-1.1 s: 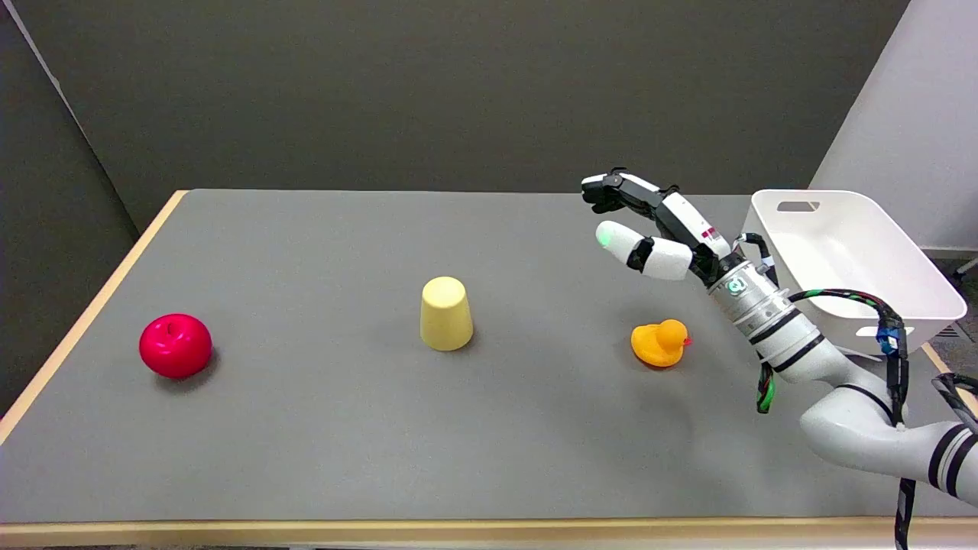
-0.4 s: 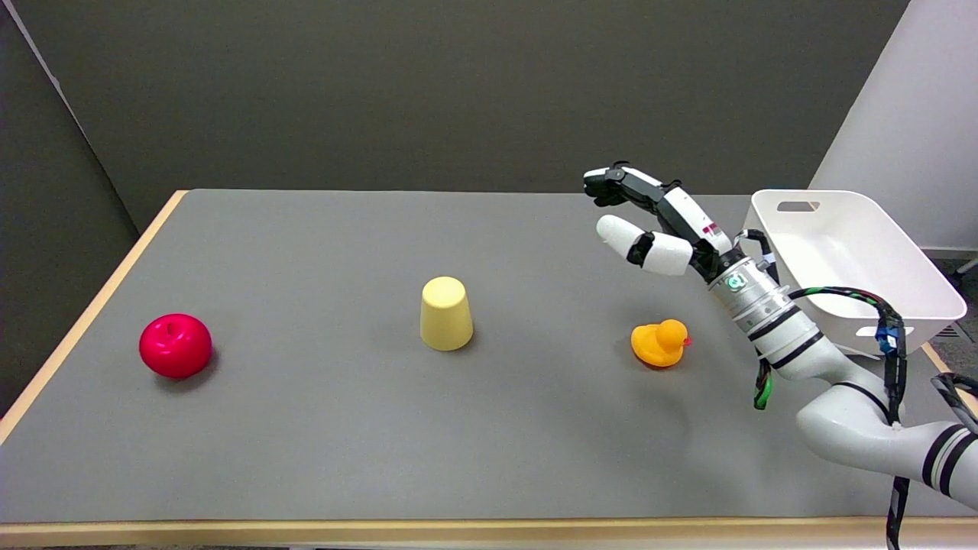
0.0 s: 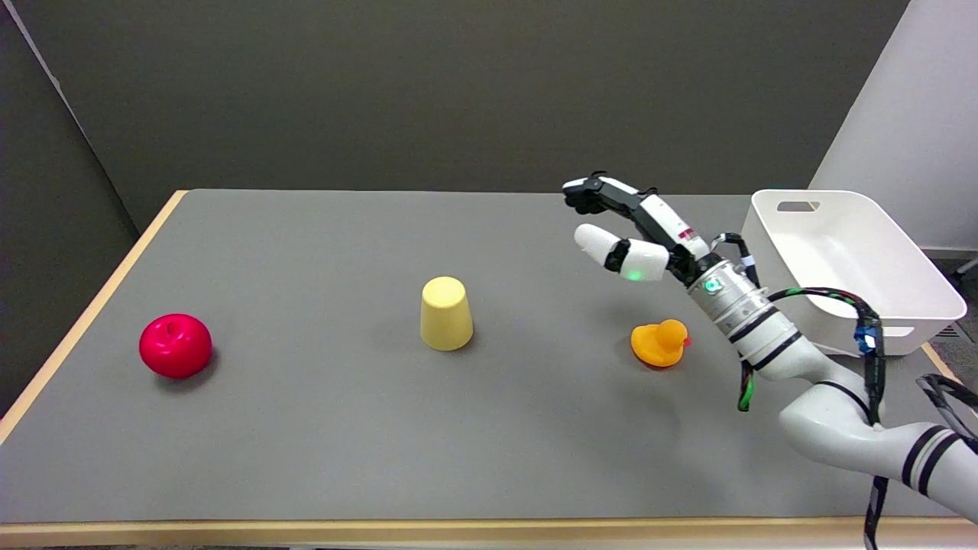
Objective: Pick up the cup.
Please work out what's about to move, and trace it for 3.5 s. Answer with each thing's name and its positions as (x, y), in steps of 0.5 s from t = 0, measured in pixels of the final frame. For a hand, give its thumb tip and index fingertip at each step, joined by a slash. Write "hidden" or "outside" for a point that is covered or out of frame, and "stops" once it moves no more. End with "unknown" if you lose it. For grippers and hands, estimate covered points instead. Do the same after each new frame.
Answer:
yellow cup: (446, 315) (446, 315) (446, 315) (446, 315) (446, 315) (446, 315) (448, 324) (451, 339)
white five-fingered robot hand: (579, 232)/(567, 192) (533, 239)/(521, 201) (469, 266)/(465, 212) (429, 283)/(425, 228) (425, 302)/(417, 249) (420, 321)/(408, 270) (417, 332)/(410, 290) (414, 338)/(419, 310)

